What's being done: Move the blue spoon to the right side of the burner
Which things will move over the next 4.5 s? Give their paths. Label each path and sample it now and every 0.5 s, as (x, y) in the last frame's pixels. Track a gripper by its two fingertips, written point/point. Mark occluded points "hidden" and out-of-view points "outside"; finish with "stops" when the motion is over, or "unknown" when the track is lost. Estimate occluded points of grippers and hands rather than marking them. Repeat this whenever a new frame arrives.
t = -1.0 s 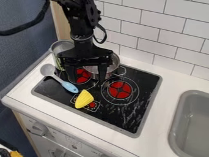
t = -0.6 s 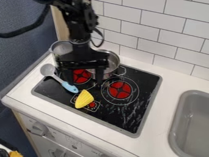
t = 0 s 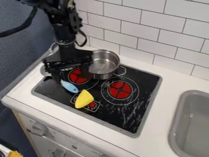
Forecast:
blue-handled gray spoon: (59, 79) (59, 79) (59, 79) (59, 79) (57, 79) (48, 68) (62, 61) (111, 74) (140, 100) (138, 107)
black robot gripper: (58, 84)/(86, 78) (55, 86)/(80, 80) (58, 92)/(79, 83) (62, 97)/(80, 86) (63, 98)/(77, 89) (57, 88)/(69, 83) (66, 82)/(80, 79) (104, 95)/(119, 96) (127, 124)/(142, 128) (124, 128)/(137, 133)

